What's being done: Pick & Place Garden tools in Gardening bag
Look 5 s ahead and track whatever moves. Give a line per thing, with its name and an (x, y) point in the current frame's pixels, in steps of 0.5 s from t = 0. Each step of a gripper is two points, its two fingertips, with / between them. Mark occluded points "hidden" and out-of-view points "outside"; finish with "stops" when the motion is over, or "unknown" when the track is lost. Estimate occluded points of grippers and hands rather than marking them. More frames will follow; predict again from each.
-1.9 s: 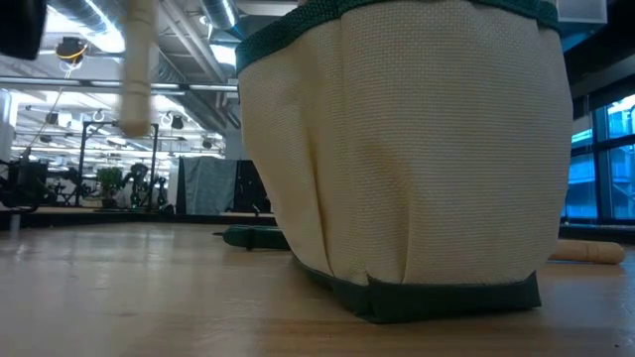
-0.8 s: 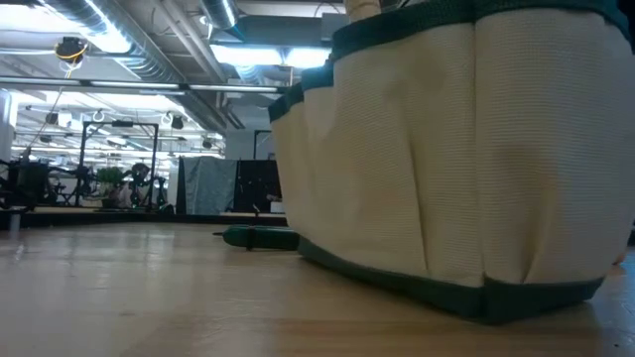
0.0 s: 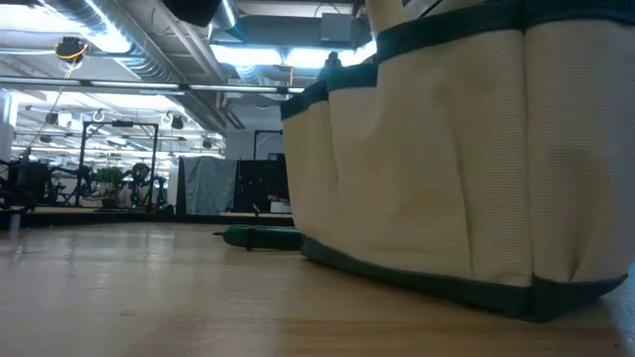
wooden-handled hand rake: (389, 30) (391, 37) (392, 45) (392, 44) (390, 38) stops

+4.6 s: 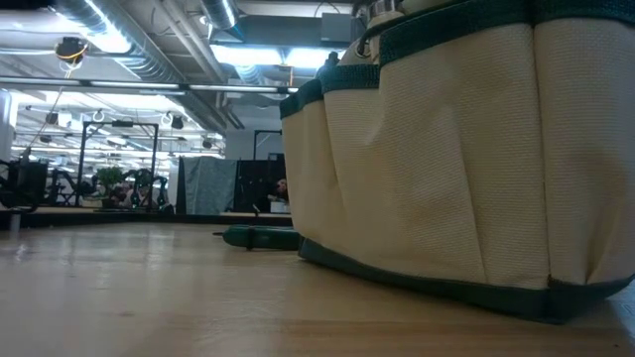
wooden-handled hand rake: (389, 36) (389, 36) (389, 36) (389, 36) (389, 36) (389, 36) (390, 38) (391, 40) (415, 52) (424, 57) (424, 55)

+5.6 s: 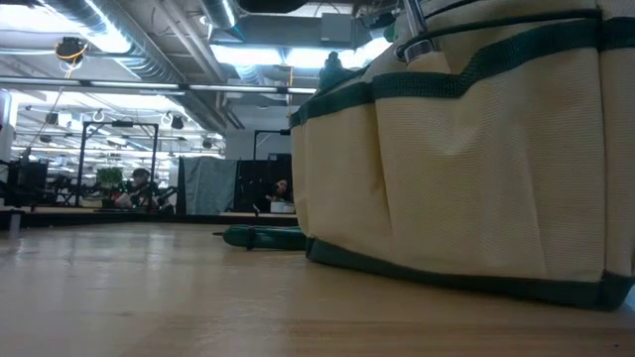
left gripper: outside outside (405, 2)/(392, 6) (354, 35)/(361, 37) (269, 90)/(309, 88) (204, 137)/(267, 131) (216, 152)/(261, 143) (235, 171)/(263, 151) (273, 193)/(289, 153) (278, 194)/(287, 177) (265, 220)/(275, 208)

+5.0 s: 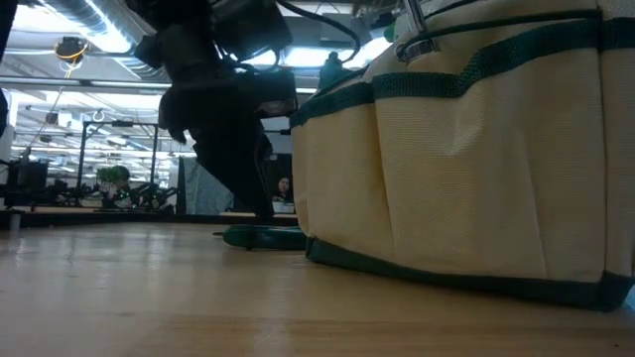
green-handled pruning shears: (284, 238) (282, 216) (281, 195) (282, 152) (290, 66) (296, 4) hidden hidden hidden hidden hidden
left gripper: (265, 220)/(275, 208) (259, 210)/(271, 201) (253, 200)/(266, 194) (251, 164)/(266, 160) (268, 79)/(281, 76) (290, 18)/(302, 15) outside outside outside outside outside

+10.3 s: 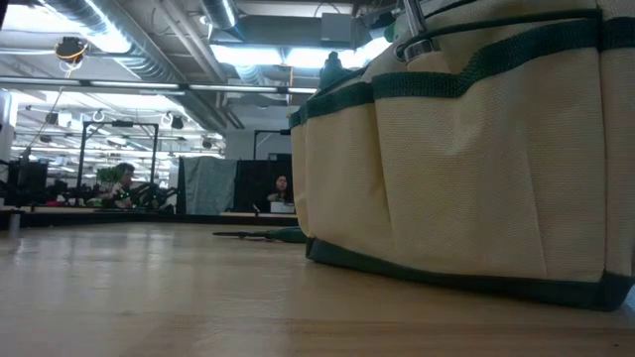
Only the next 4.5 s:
beige canvas gardening bag with green trim: (488, 147) (488, 147) (488, 147) (488, 147) (488, 147) (488, 147) (453, 148) (394, 149) stops
wooden-handled hand rake: (423, 54) (423, 54) (423, 54) (423, 54) (423, 54) (423, 54) (374, 67) (293, 89) stops

